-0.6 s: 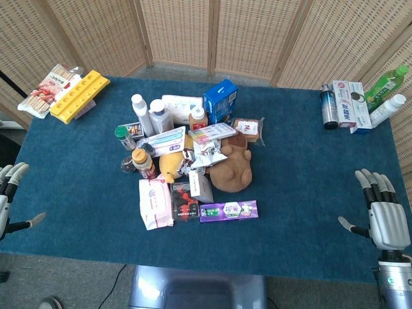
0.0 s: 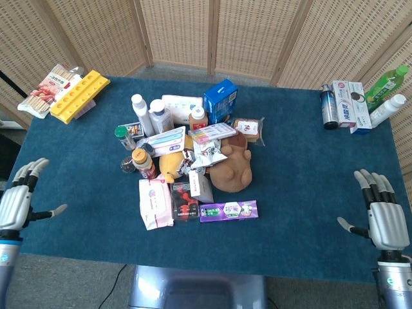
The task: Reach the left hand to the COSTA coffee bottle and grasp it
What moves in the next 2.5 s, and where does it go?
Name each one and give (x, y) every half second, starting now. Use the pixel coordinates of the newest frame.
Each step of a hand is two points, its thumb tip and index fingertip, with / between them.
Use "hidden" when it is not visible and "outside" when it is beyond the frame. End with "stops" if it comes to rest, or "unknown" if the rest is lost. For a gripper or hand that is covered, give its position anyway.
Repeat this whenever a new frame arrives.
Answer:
COSTA coffee bottle with yellow cap: (144, 164) (144, 164) (145, 164) (144, 164) (136, 161) (127, 148)
left robot hand: (66, 205)/(48, 160) (125, 188)/(111, 144) (143, 182)/(130, 138) (153, 176)/(140, 137) (146, 166)/(141, 148) (140, 154)/(131, 135)
right robot hand: (338, 218)/(355, 172) (340, 217)/(359, 170) (343, 215)/(364, 168) stops

